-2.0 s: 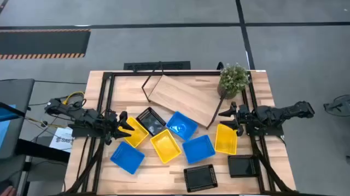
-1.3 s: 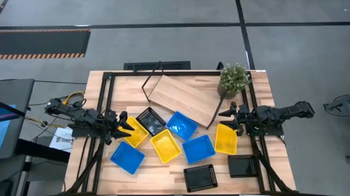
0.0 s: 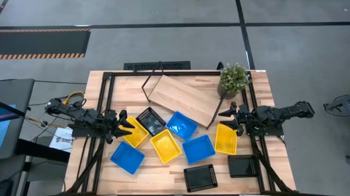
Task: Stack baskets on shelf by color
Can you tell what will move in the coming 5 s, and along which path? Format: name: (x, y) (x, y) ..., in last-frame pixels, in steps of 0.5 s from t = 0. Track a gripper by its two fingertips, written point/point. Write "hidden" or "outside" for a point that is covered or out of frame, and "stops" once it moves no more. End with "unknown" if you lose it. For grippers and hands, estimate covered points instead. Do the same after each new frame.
robot's left gripper: (134, 128)/(132, 132) (135, 123)/(133, 126) (131, 105)/(129, 106) (130, 102)/(127, 102) (124, 98)/(121, 98) (119, 89)/(114, 90) (138, 106)/(140, 110) (145, 112)/(149, 113) (148, 102)/(152, 103) (149, 93)/(152, 93) (148, 87)/(152, 87)
robot's right gripper: (220, 122)/(218, 114) (220, 122)/(218, 114) (220, 122)/(218, 114) (221, 121)/(218, 118) (229, 113)/(223, 114) (233, 107)/(230, 106) (225, 130)/(231, 128) (234, 137)/(243, 136) (232, 139)/(241, 139) (234, 138)/(242, 139) (238, 138)/(238, 138)

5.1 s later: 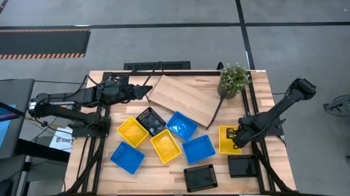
yellow plastic basket: (230, 140) (228, 135) (205, 116) (176, 90) (173, 88) (171, 86) stops
robot's left gripper: (148, 86)/(152, 86) (147, 82)/(151, 82) (139, 75)/(141, 75) (135, 75)/(137, 76) (135, 76)/(137, 76) (134, 76)/(137, 75) (134, 76)/(137, 75) (135, 78)/(138, 78) (135, 87)/(138, 87) (136, 92)/(139, 93) (136, 93)/(138, 94)
robot's right gripper: (238, 138)/(238, 138) (236, 134)/(236, 134) (208, 111)/(208, 111) (176, 84)/(176, 85) (172, 90)/(173, 90) (177, 85)/(178, 86) (176, 87)/(179, 89) (170, 91)/(177, 92) (169, 131)/(172, 125) (168, 146)/(172, 142) (172, 151)/(177, 146)

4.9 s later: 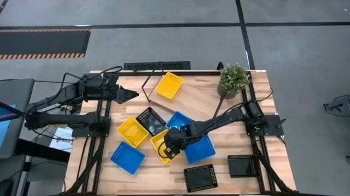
yellow plastic basket: (166, 146) (166, 146) (166, 146) (166, 146) (166, 146) (166, 146) (166, 146) (166, 146) (166, 148) (166, 150) (167, 153)
robot's right gripper: (172, 151)/(177, 147) (172, 147)/(177, 143) (172, 142)/(177, 138) (171, 140)/(176, 136) (171, 142)/(176, 138) (172, 142)/(176, 138) (172, 143)/(177, 138) (172, 143)/(176, 138) stops

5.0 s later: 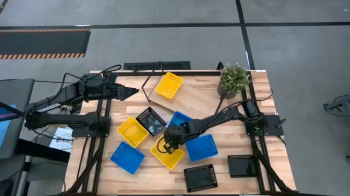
yellow plastic basket: (167, 153) (168, 151) (167, 140) (171, 97) (170, 73) (172, 79) (171, 79) (167, 84) (167, 88) stops
robot's left gripper: (135, 89)/(138, 90) (135, 89)/(138, 90) (135, 89)/(138, 90) (135, 89)/(138, 90) (135, 89)/(137, 88) (135, 88)/(137, 88) (134, 88)/(137, 87) (134, 88)/(137, 87) (134, 87)/(137, 87) (134, 87)/(137, 87) (134, 100)/(136, 102)
robot's right gripper: (171, 145)/(176, 141) (172, 144)/(172, 144) (175, 133)/(175, 133) (184, 87)/(185, 87) (178, 78)/(179, 78) (177, 83)/(178, 83) (176, 83)/(176, 83) (173, 86)/(175, 87) (174, 87)/(176, 88) (171, 86)/(178, 88) (156, 109)/(165, 105)

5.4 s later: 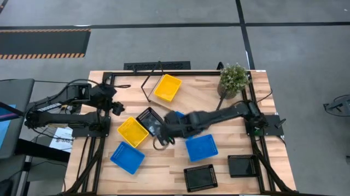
yellow plastic basket: (133, 132) (133, 132) (142, 139) (154, 148) (164, 156) (164, 156) (164, 156) (165, 155) (164, 134) (163, 107) (162, 79)
robot's left gripper: (118, 107)/(124, 110) (118, 116)/(125, 119) (124, 123)/(131, 127) (150, 141)/(155, 142) (157, 141)/(160, 142) (146, 117)/(142, 117) (126, 92)/(119, 93) (127, 92)/(120, 92) (127, 92)/(121, 93) (115, 81)/(106, 82) (105, 70)/(97, 69)
robot's right gripper: (164, 133)/(173, 128) (178, 148)/(186, 139) (180, 154)/(188, 146) (182, 158)/(189, 148) (172, 154)/(177, 144) (167, 149)/(172, 140) (167, 149)/(171, 140) (168, 147)/(171, 140) (171, 144)/(171, 143) (168, 111)/(169, 111) (170, 82)/(171, 82)

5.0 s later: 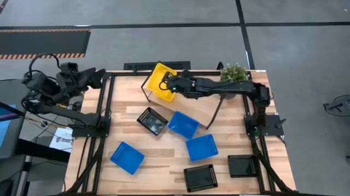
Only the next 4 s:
yellow plastic basket: (162, 79) (168, 81) (169, 81) (168, 82) (168, 82) (166, 85) (164, 88) stops
robot's left gripper: (105, 70)/(97, 69) (105, 69)/(97, 68) (105, 69)/(97, 68) (106, 69)/(98, 67) (106, 69)/(98, 67) (106, 69)/(98, 67) (106, 68)/(98, 67) (116, 83)/(111, 81) (116, 83)/(113, 82)
robot's right gripper: (170, 82)/(171, 82) (176, 83)/(177, 83) (177, 82)/(178, 83) (177, 82)/(178, 84) (176, 82)/(177, 83) (174, 83)/(176, 84) (173, 85)/(175, 86) (174, 94)/(180, 92) (180, 131)/(185, 124)

